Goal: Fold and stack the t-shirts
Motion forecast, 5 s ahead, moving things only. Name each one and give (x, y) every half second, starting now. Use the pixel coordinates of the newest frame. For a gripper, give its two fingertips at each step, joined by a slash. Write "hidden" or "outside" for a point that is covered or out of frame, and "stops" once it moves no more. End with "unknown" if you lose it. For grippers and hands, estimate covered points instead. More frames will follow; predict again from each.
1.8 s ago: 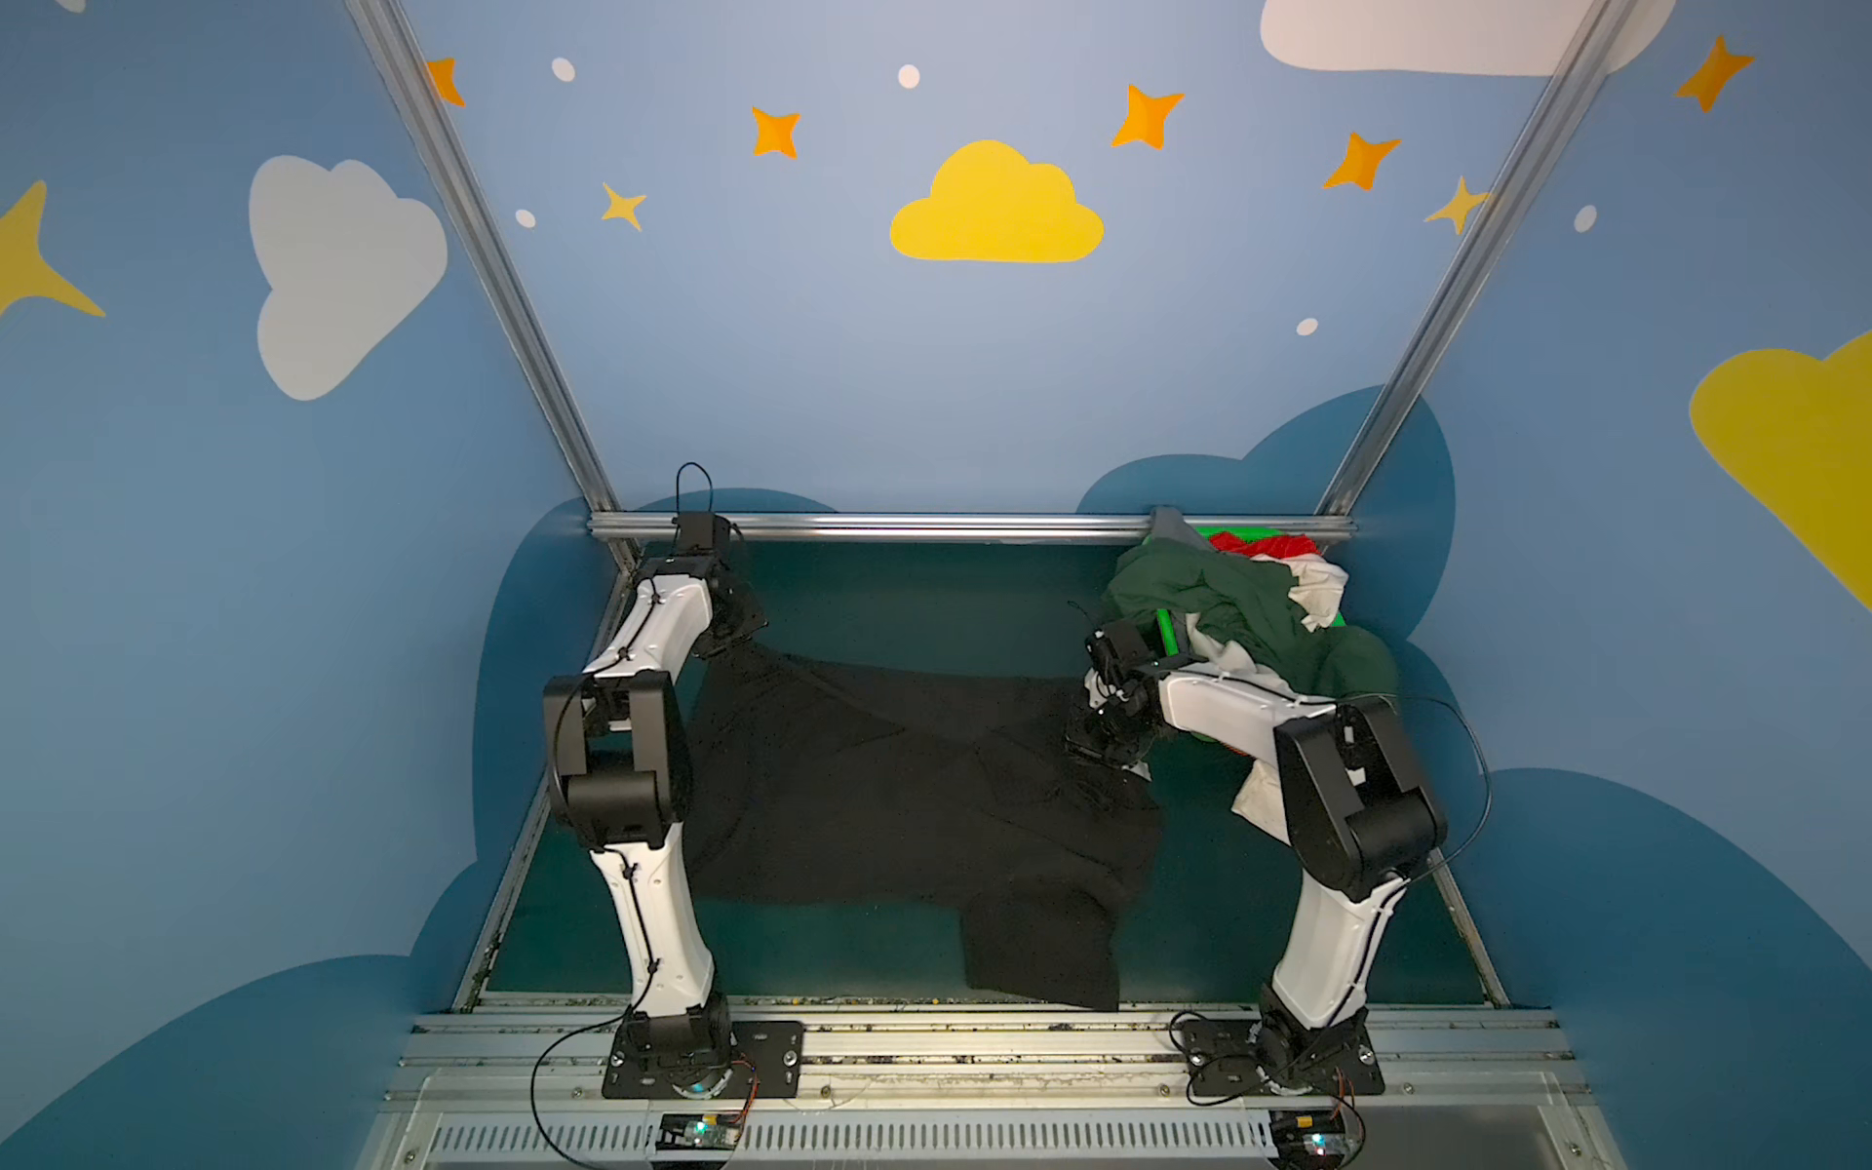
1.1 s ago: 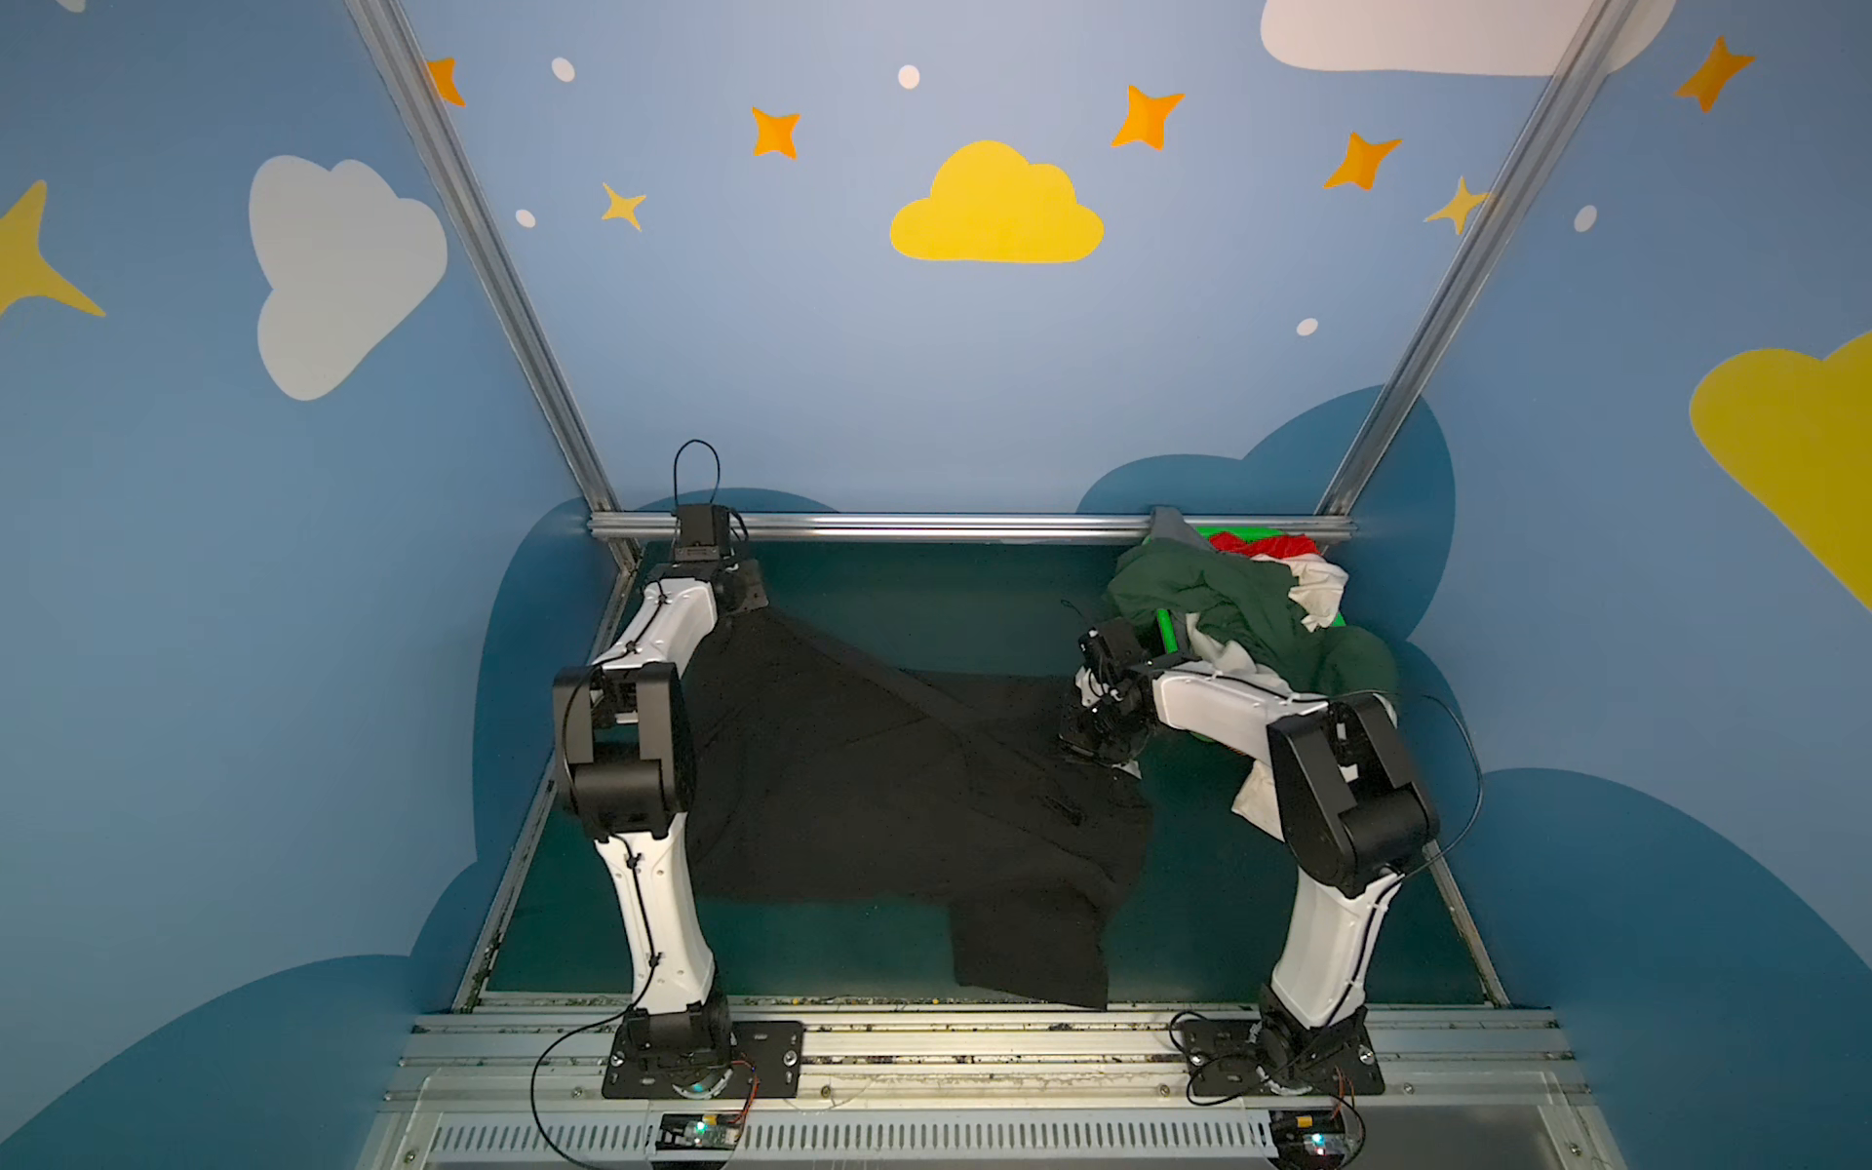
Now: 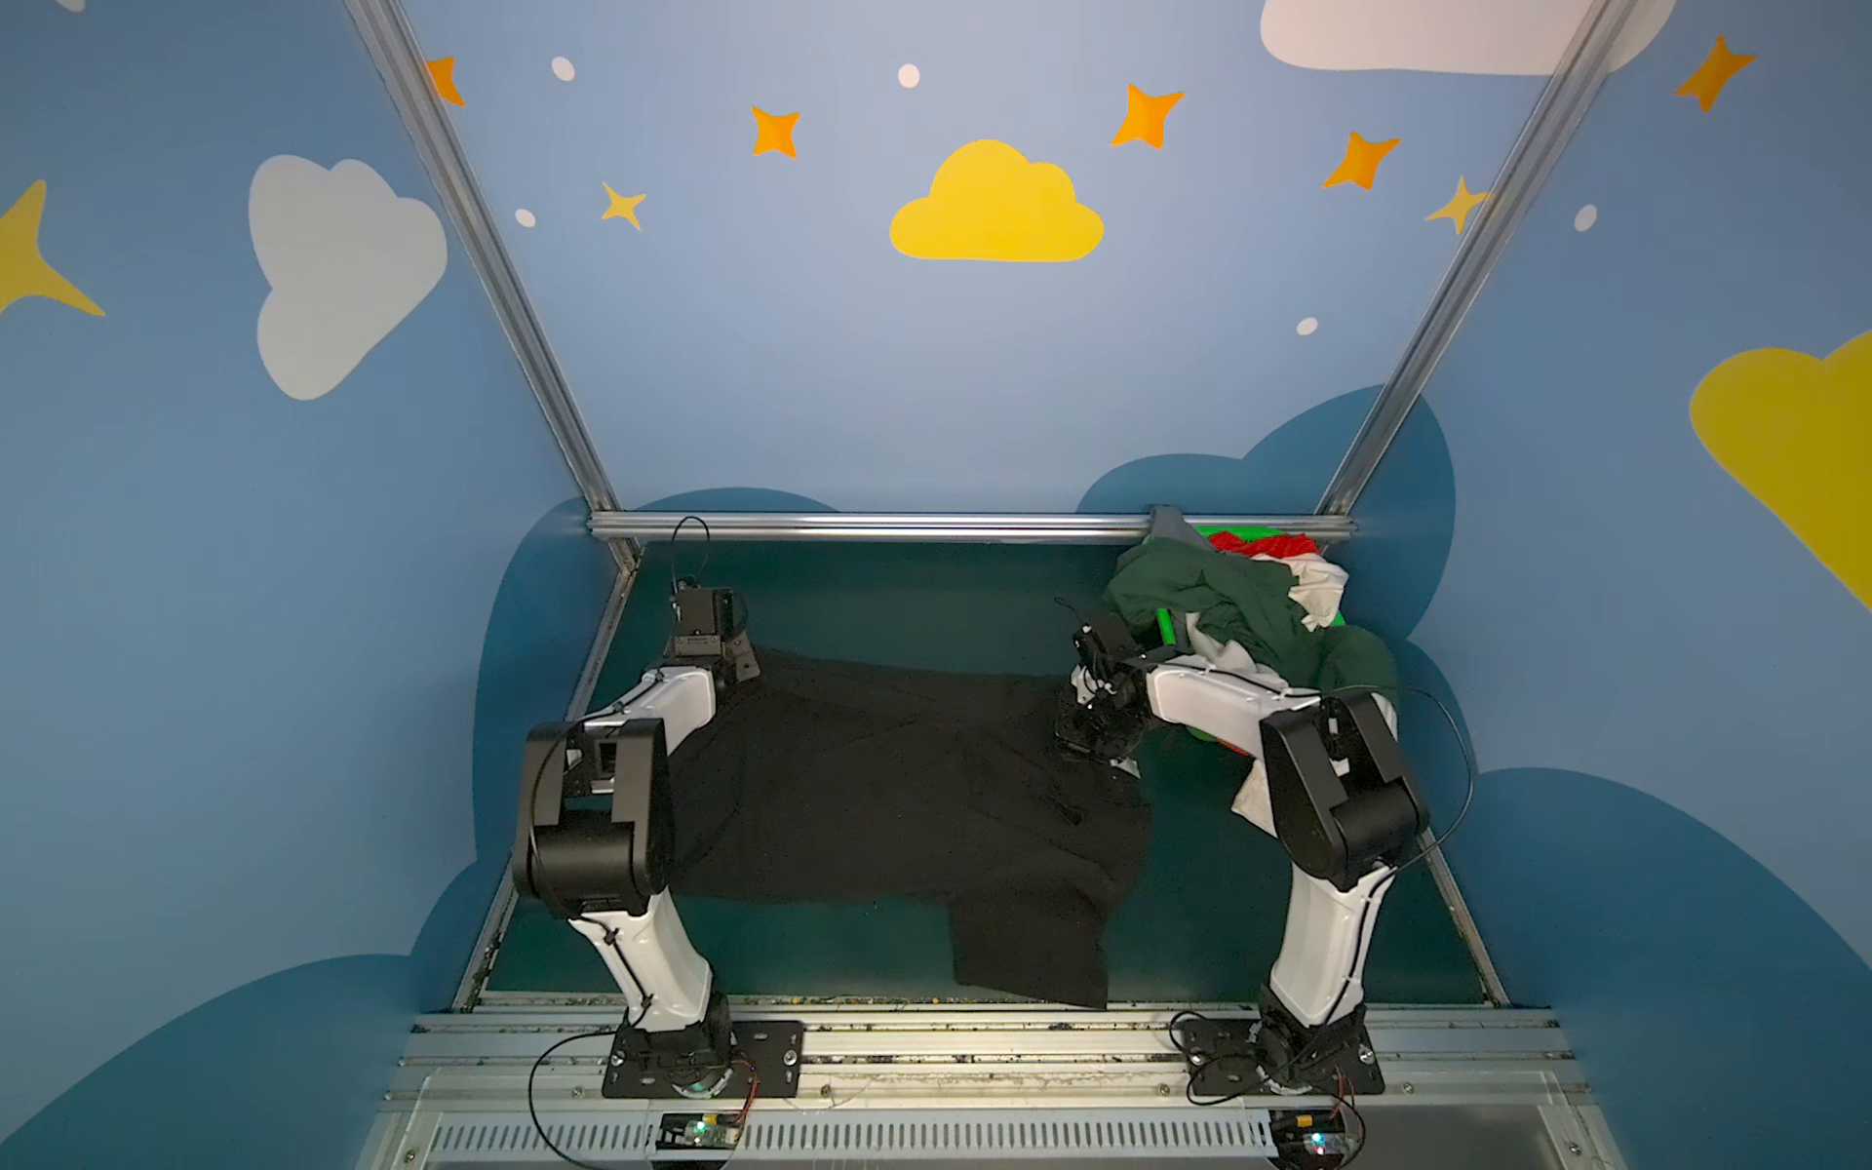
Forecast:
left gripper: (752, 661)/(758, 658) (749, 676)/(755, 673) (722, 705)/(731, 702) (699, 719)/(709, 704) (693, 722)/(711, 699) (684, 714)/(699, 693) (682, 705)/(696, 684) (678, 709)/(693, 688) (676, 730)/(691, 707) (695, 772)/(712, 746) (692, 765)/(710, 738)

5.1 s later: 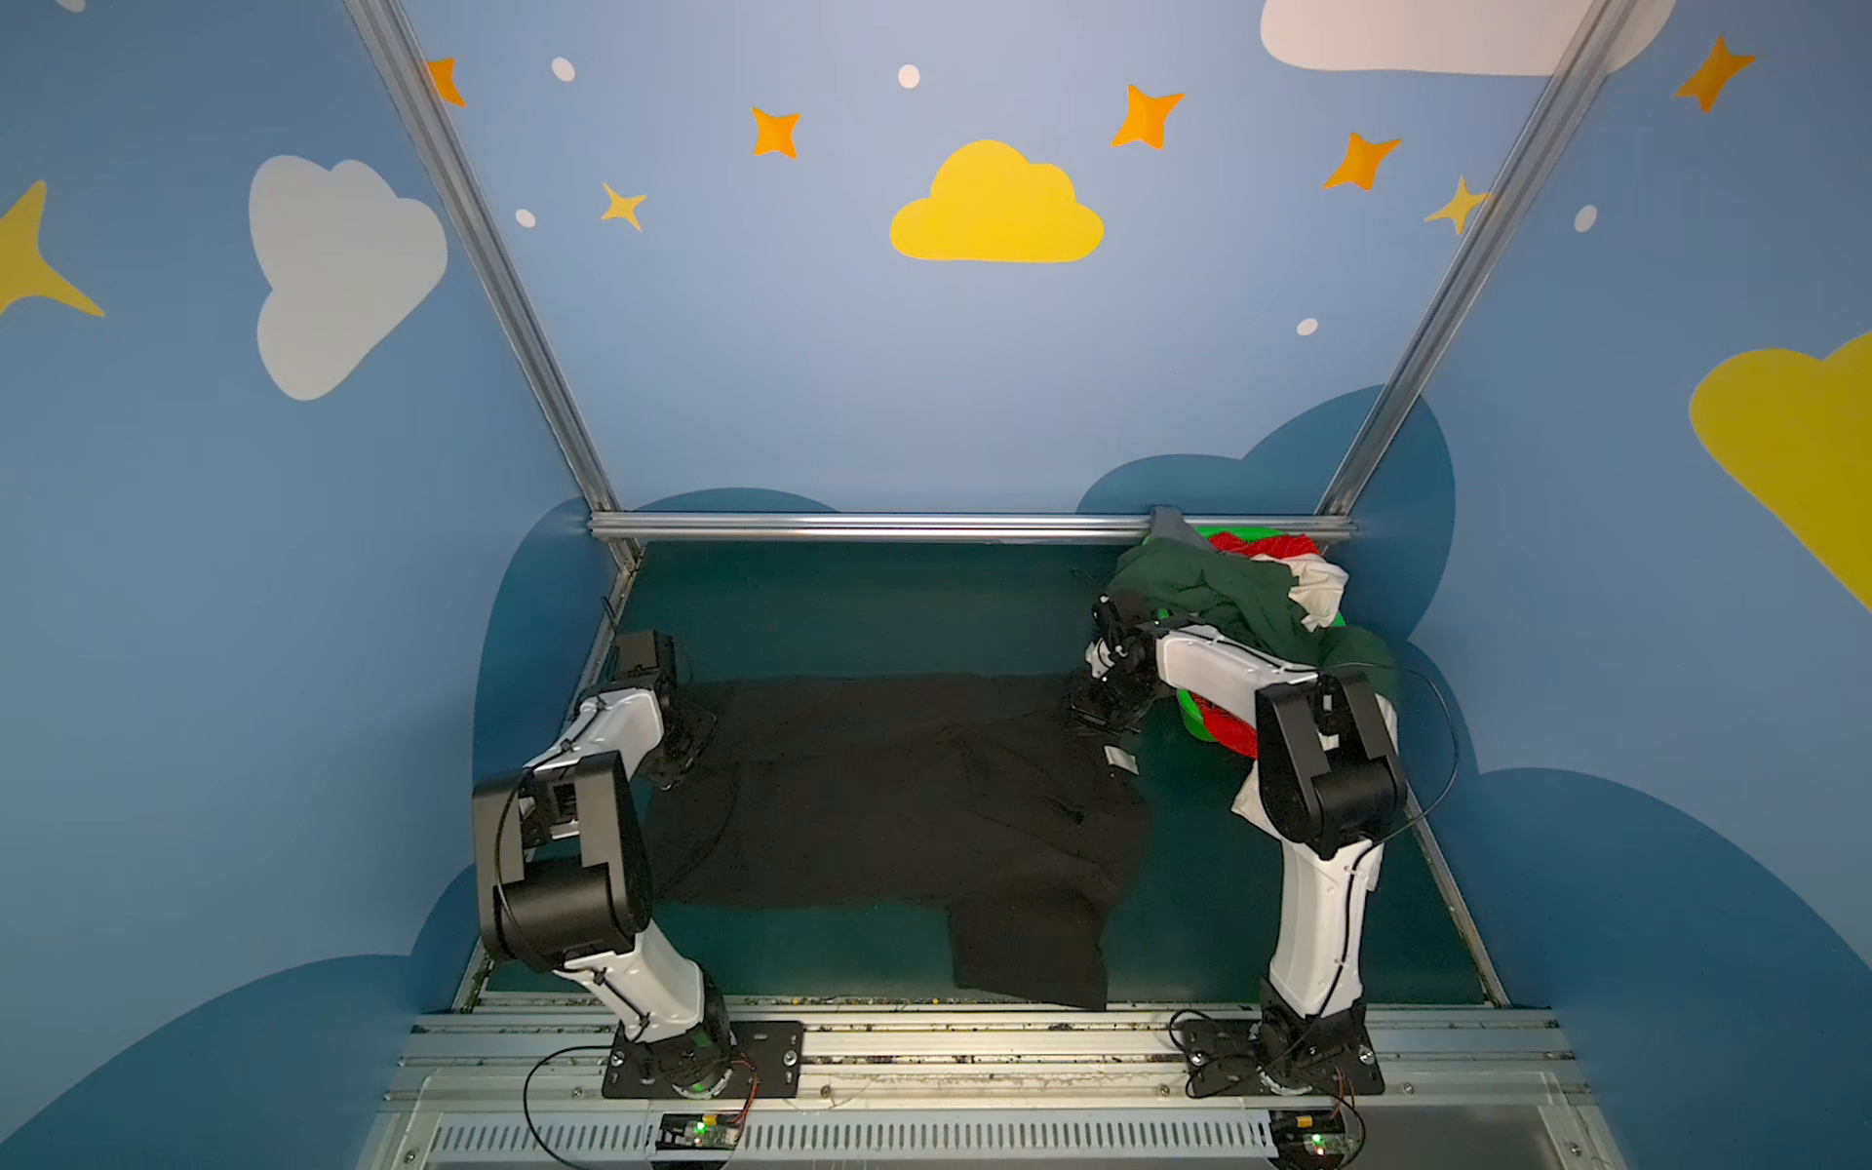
left gripper: (690, 760)/(708, 734) (691, 765)/(708, 741) (693, 771)/(710, 745) (693, 769)/(709, 746) (693, 758)/(706, 740) (693, 737)/(702, 725) (699, 679)/(705, 673) (713, 638)/(719, 632) (723, 619)/(729, 613) (723, 651)/(729, 645) (716, 692)/(722, 682)

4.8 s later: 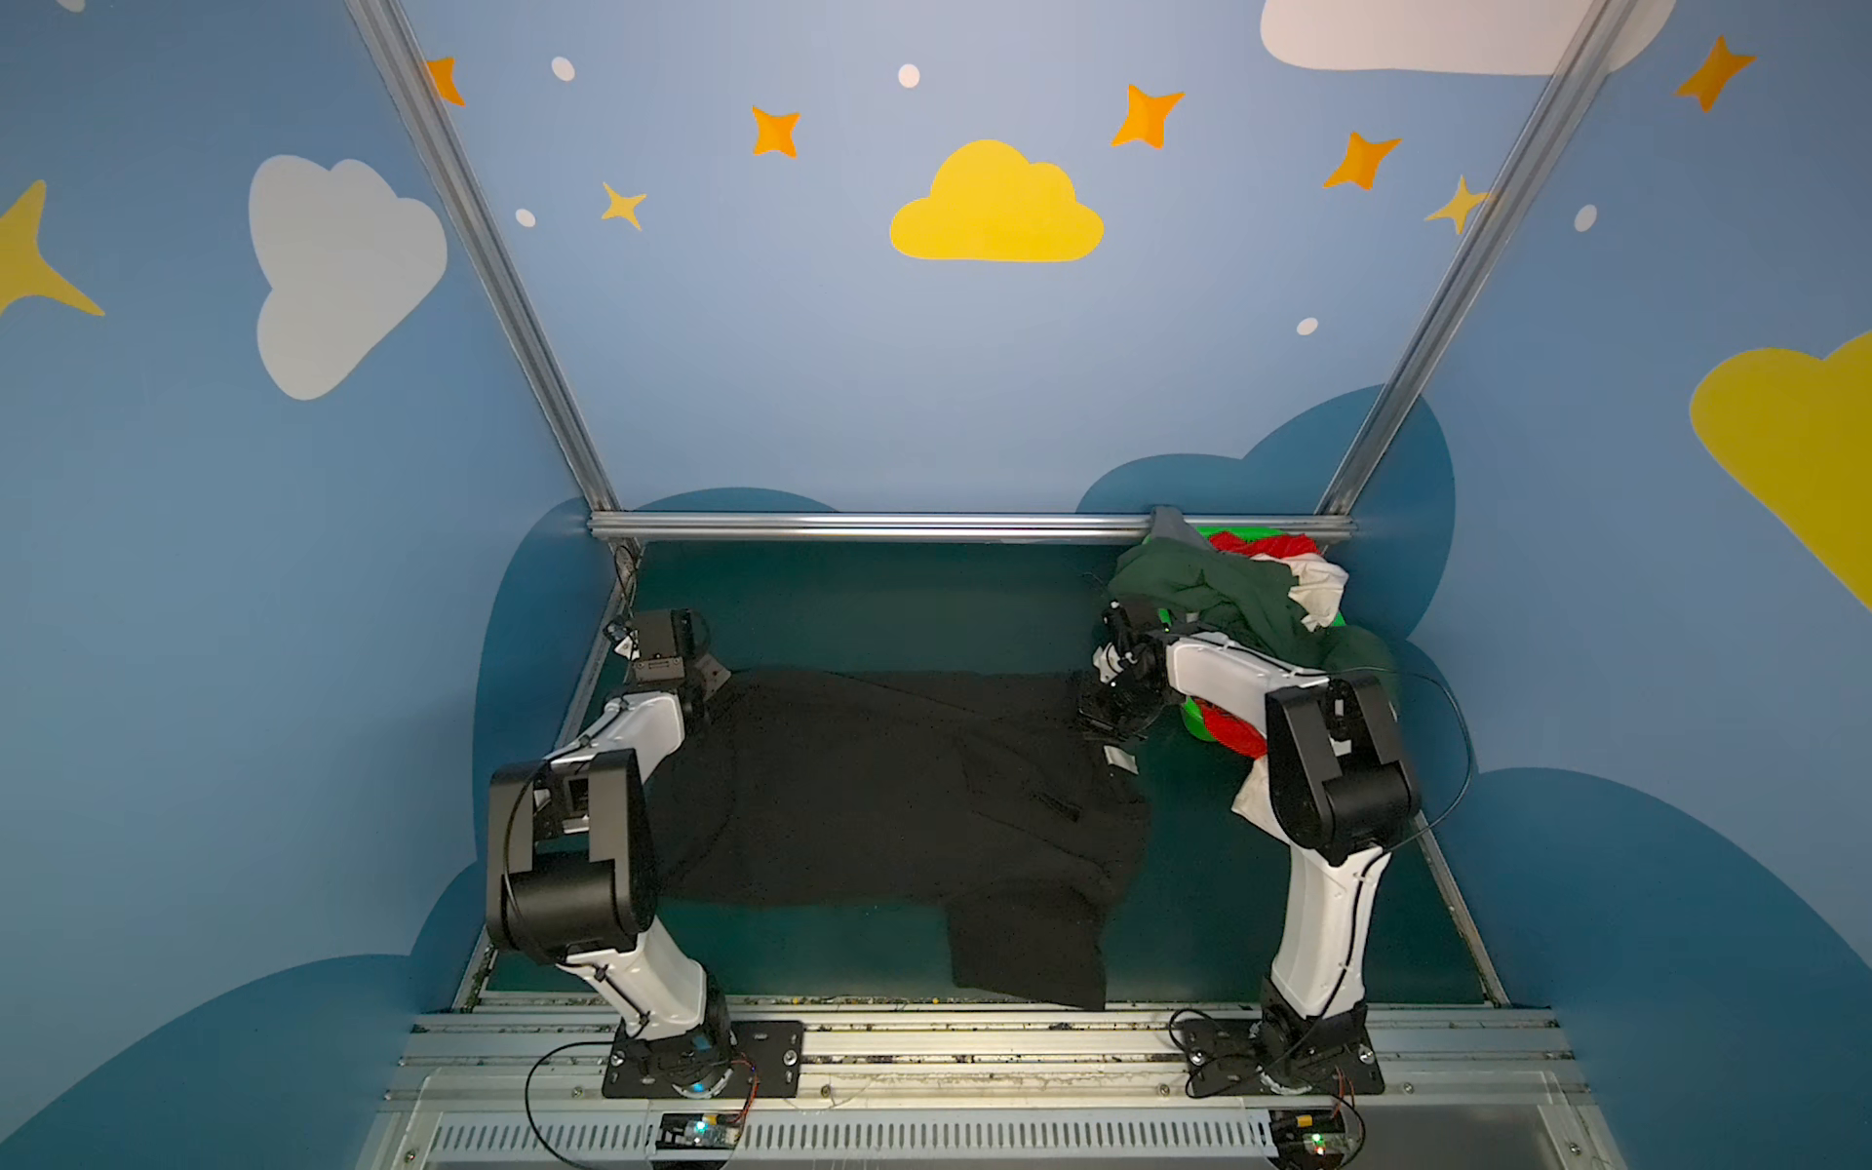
black t-shirt: (913, 804) (913, 804) (913, 804) (918, 799) (935, 768) stops
left gripper: (720, 684)/(725, 676) (709, 706)/(715, 694) (693, 727)/(701, 710) (715, 723)/(726, 703) (728, 673)/(736, 661) (721, 680)/(732, 663) (742, 759)/(774, 724) (730, 828)/(762, 791) (727, 853)/(754, 821) (728, 857)/(749, 833) (728, 841)/(745, 824)
right gripper: (1082, 717)/(1094, 725) (1082, 717)/(1094, 725) (1082, 717)/(1094, 725) (1077, 697)/(1089, 706) (1068, 644)/(1080, 653) (1088, 635)/(1105, 649) (1128, 706)/(1143, 735) (1111, 810)/(1128, 837) (1105, 846)/(1120, 868) (1103, 848)/(1115, 863) (1107, 821)/(1116, 832)

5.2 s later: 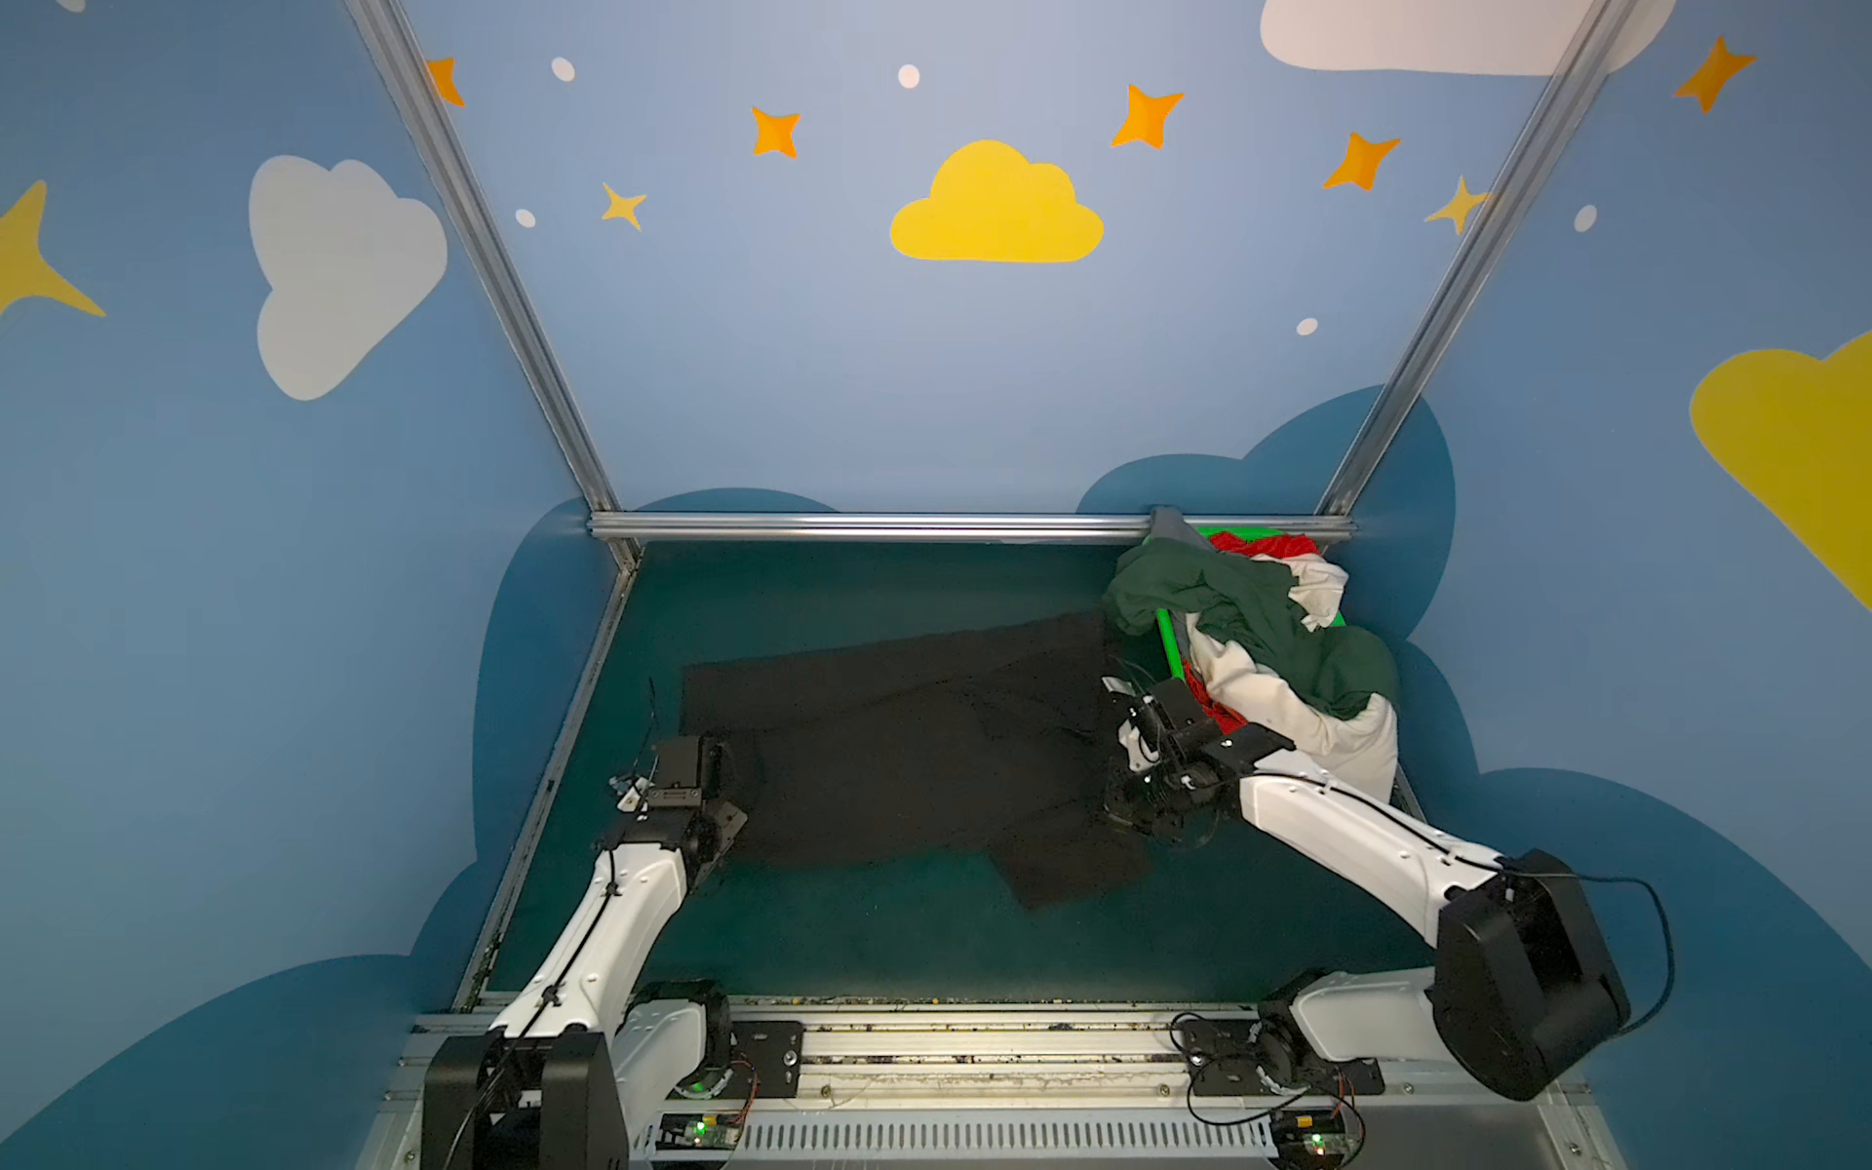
black t-shirt: (933, 755) (924, 727) (923, 718) (921, 711) stops
left gripper: (728, 834)/(743, 819) (725, 803)/(739, 788) (719, 786)/(731, 773) (715, 760)/(727, 746) (707, 748)/(723, 728) (694, 751)/(718, 721) (716, 752)/(749, 717) (725, 758)/(762, 720) stops
right gripper: (1109, 807)/(1117, 816) (1092, 737)/(1101, 745) (1084, 701)/(1092, 710) (1079, 684)/(1088, 693) (1074, 676)/(1086, 688) (1069, 671)/(1088, 690) (1057, 711)/(1077, 733) (1036, 738)/(1057, 756) (1018, 742)/(1036, 754) (1007, 719)/(1019, 725) (995, 698)/(1007, 704)

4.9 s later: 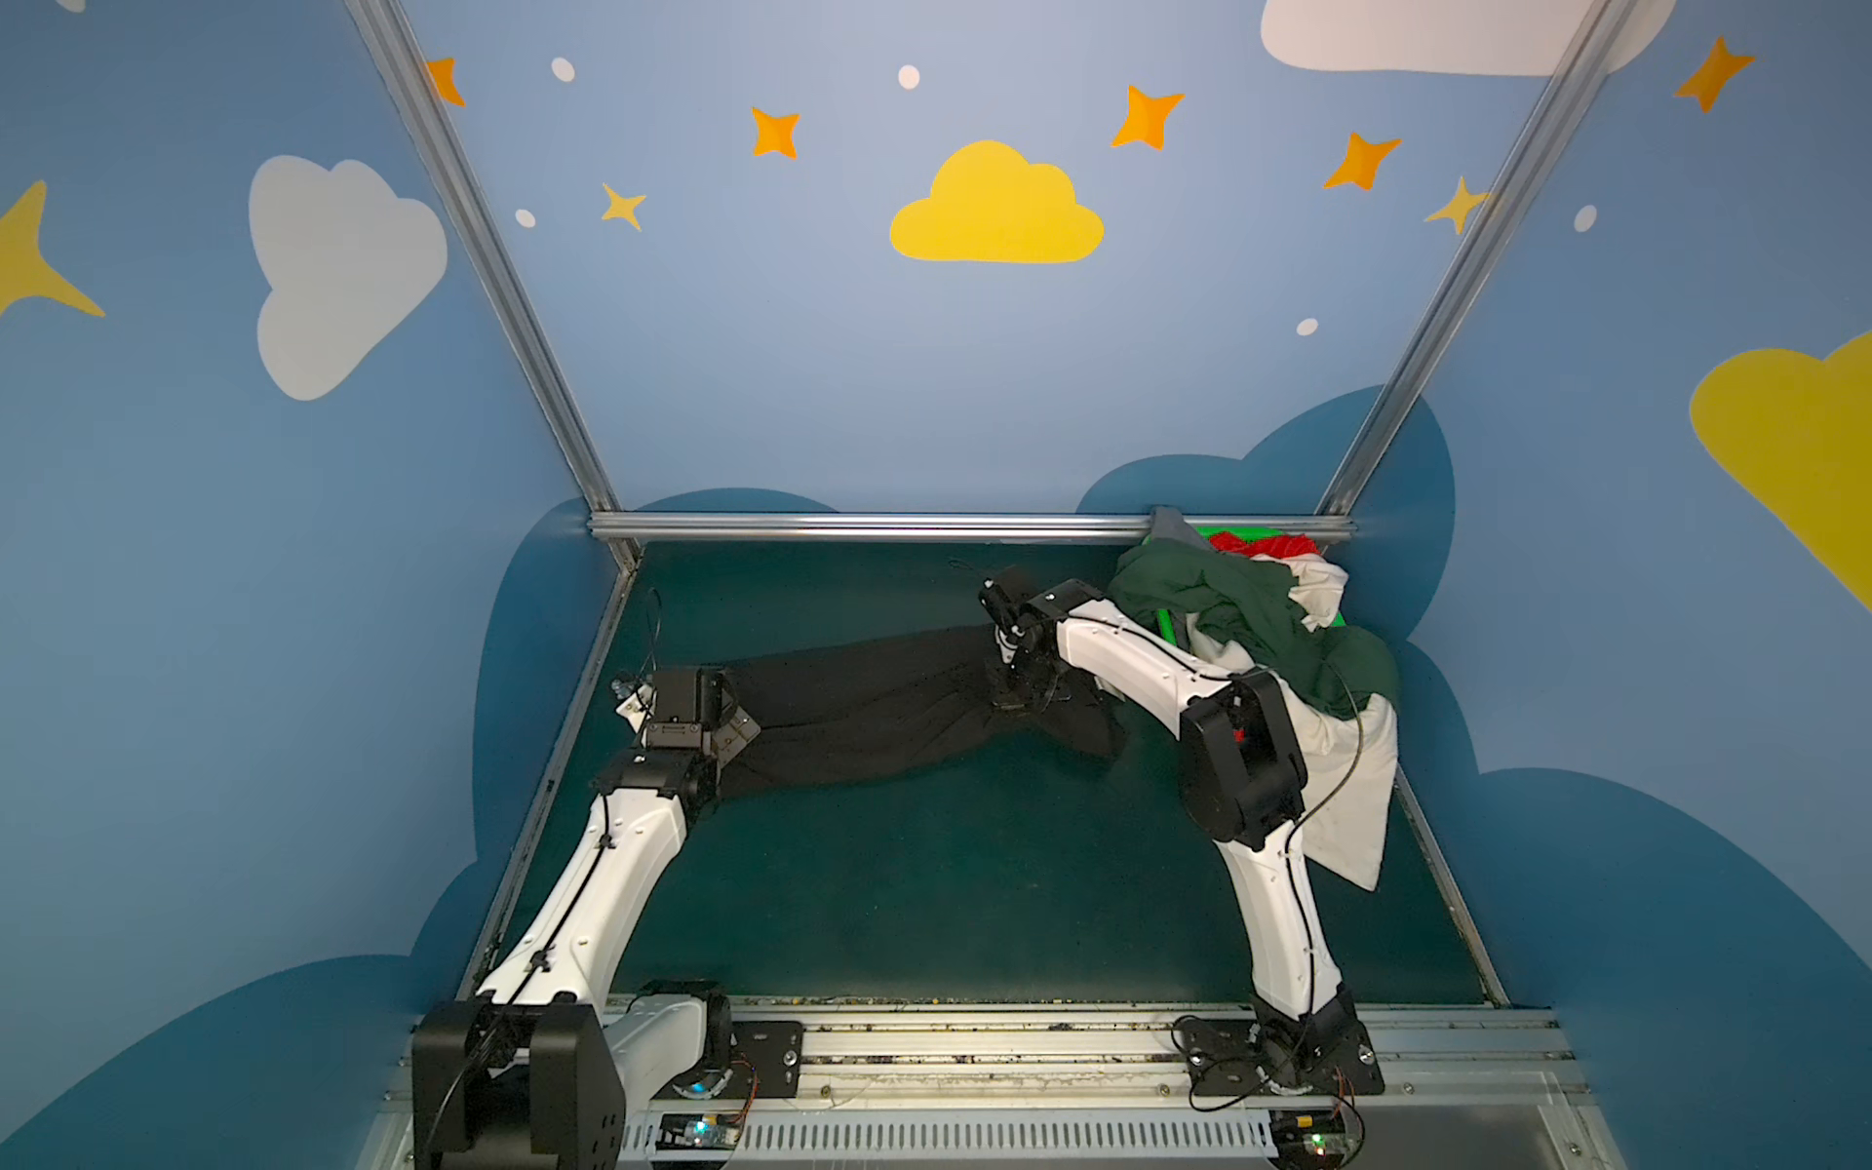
left gripper: (720, 766)/(760, 728) (725, 760)/(766, 722) (725, 760)/(766, 722) (725, 760)/(766, 722) (740, 755)/(782, 719) (816, 730)/(859, 700) (934, 737)/(971, 722) (977, 746)/(1006, 732) (992, 734)/(1018, 722) (1006, 734)/(1031, 722) (1019, 726)/(1041, 714)
right gripper: (994, 699)/(1006, 705) (997, 693)/(1009, 699) (995, 693)/(1007, 699) (985, 694)/(998, 700) (997, 697)/(1017, 703) (1071, 699)/(1098, 707) (1090, 700)/(1118, 710) (1083, 689)/(1109, 700) (1071, 666)/(1094, 678) (1060, 644)/(1079, 660) (1057, 631)/(1074, 648)

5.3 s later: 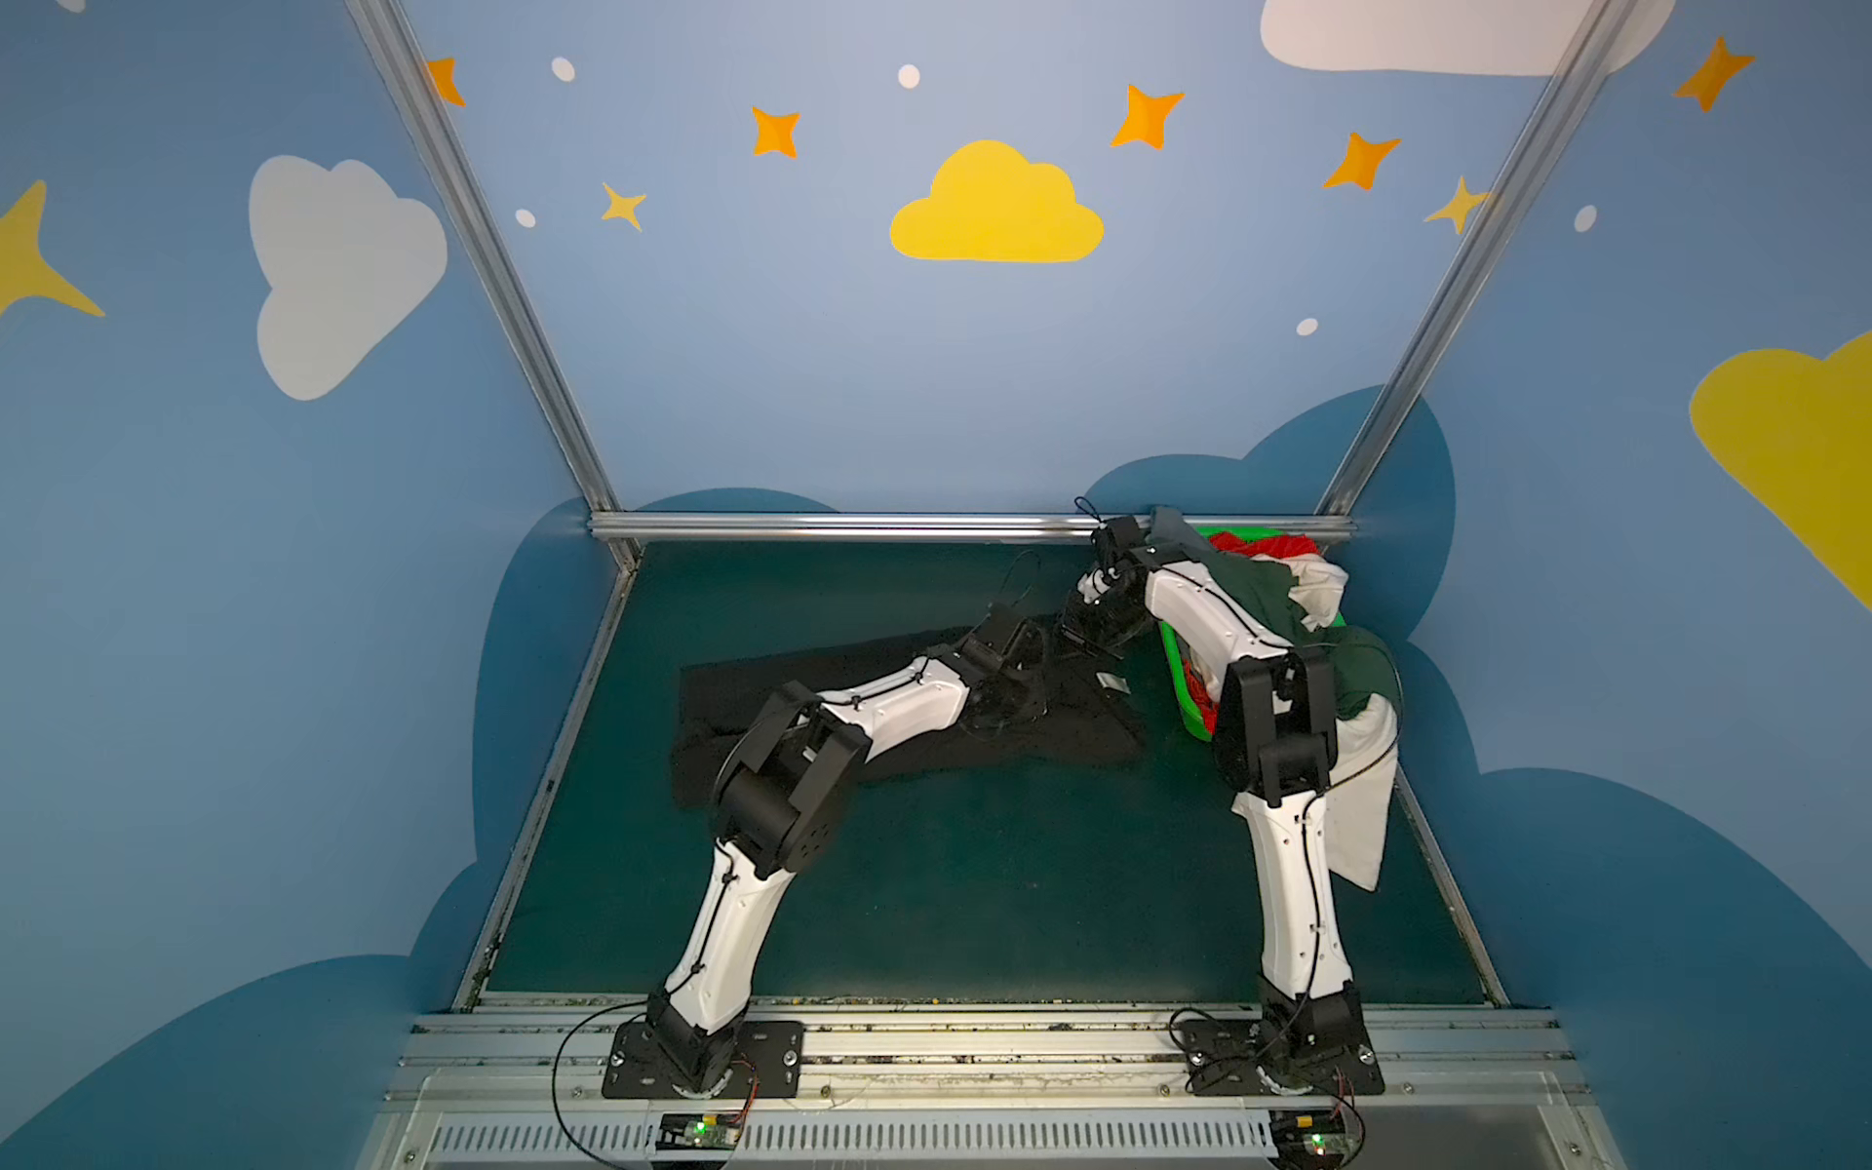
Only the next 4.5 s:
left gripper: (1024, 714)/(1044, 702) (989, 693)/(1012, 684) (961, 668)/(985, 661) (924, 693)/(954, 687) (828, 746)/(851, 737) (837, 740)/(863, 731) (845, 743)/(872, 734) (857, 756)/(883, 746) (875, 733)/(904, 723) (965, 677)/(992, 673)
right gripper: (1062, 629)/(1079, 646) (1059, 629)/(1076, 646) (1053, 642)/(1076, 656) (1027, 664)/(1056, 673) (1006, 684)/(1035, 690) (997, 670)/(1021, 682) (1000, 664)/(1018, 673) (979, 662)/(997, 671) (1005, 661)/(1029, 672) (1103, 708)/(1122, 731)

